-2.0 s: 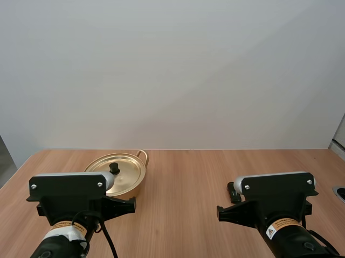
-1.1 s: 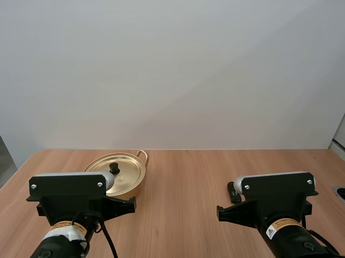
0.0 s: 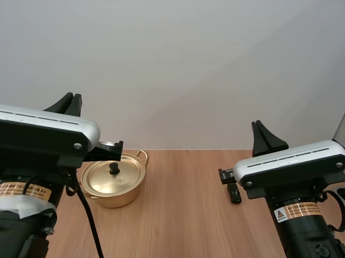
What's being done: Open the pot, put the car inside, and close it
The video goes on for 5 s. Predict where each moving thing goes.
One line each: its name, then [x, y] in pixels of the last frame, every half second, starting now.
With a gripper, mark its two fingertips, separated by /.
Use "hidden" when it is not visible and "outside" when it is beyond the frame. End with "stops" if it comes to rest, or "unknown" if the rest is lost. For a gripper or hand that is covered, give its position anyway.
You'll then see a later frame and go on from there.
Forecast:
gold lid with black knob: [114, 175] [114, 175] [114, 175] [114, 175] [114, 175] [114, 175] [114, 161] [115, 145] [115, 128] [83, 0] hidden
robot's left gripper: [75, 97]/[80, 98] [87, 103]/[87, 103] [114, 110]/[114, 110] [120, 130]/[120, 130] [107, 148]/[125, 155] [106, 161]/[126, 169] [108, 164]/[126, 171] [109, 166]/[117, 170] [112, 122]/[121, 126] outside outside
robot's right gripper: [257, 126]/[257, 126] [269, 103]/[269, 103] [273, 94]/[273, 94] [266, 118]/[266, 118] [259, 162]/[259, 162] [259, 162]/[259, 162] [259, 162]/[259, 162] [259, 163]/[259, 163] [259, 166]/[259, 166] [259, 170]/[259, 170] [253, 166]/[253, 166]

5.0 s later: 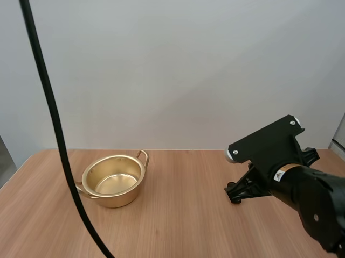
black toy car: [234, 192] [234, 192] [234, 192] [234, 192] [234, 192] [234, 192] [234, 193] [233, 188] [220, 158] [161, 119] [142, 146]
robot's right gripper: [253, 166]/[253, 166] [243, 157]/[246, 156] [227, 182]/[249, 172] [225, 190]/[246, 181] [225, 195]/[244, 186] [230, 191]/[235, 189] [225, 193]/[238, 187] [227, 198]/[236, 193] [218, 153]/[228, 148] [152, 123]/[161, 116] [117, 159]/[124, 150]

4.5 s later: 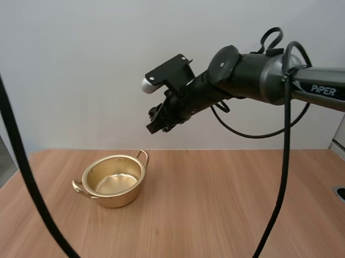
gold lid with black knob: hidden hidden hidden hidden hidden hidden hidden hidden hidden [84, 41] [104, 110]
black toy car: [161, 119] [142, 146] [124, 172] [117, 183] [118, 183] [119, 184] stops
robot's left gripper: outside outside outside outside outside outside outside outside outside [77, 35]/[93, 42] [102, 110]/[112, 115]
robot's right gripper: [152, 123]/[161, 116] [117, 159]/[124, 150] [107, 182]/[114, 173] [112, 190]/[118, 181] [115, 191]/[120, 181] [111, 191]/[119, 177] [107, 153]/[115, 144] [160, 89]/[160, 89] outside outside outside

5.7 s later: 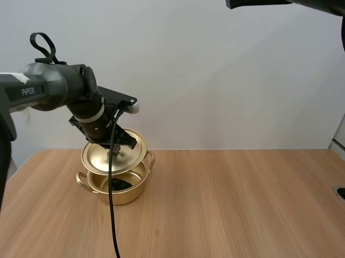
gold lid with black knob: [114, 152] [115, 160] [115, 164] [115, 168] [116, 173] stops
robot's left gripper: [111, 144]/[119, 148] [112, 152]/[120, 156] [112, 154]/[120, 158] [112, 163]/[120, 168] [113, 166]/[121, 170] [107, 159]/[126, 168] [100, 106]/[125, 110] [66, 108]/[100, 107] [45, 102]/[78, 104] [76, 130]/[76, 130] [99, 154]/[99, 154]
robot's right gripper: outside outside outside outside outside outside [249, 46]/[249, 46] [240, 87]/[240, 87] [241, 87]/[241, 87] stops

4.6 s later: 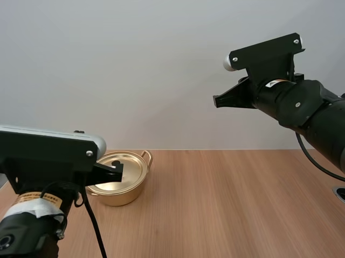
robot's left gripper: [83, 137]/[83, 137] [102, 159]/[102, 159] [100, 172]/[101, 172] [104, 182]/[104, 182] stops
robot's right gripper: [242, 85]/[242, 85] [242, 86]/[242, 86] [238, 92]/[238, 92] [238, 92]/[238, 92] [236, 108]/[236, 108] [237, 144]/[237, 144] [240, 146]/[240, 146] [246, 166]/[246, 166] [247, 190]/[247, 190] stops

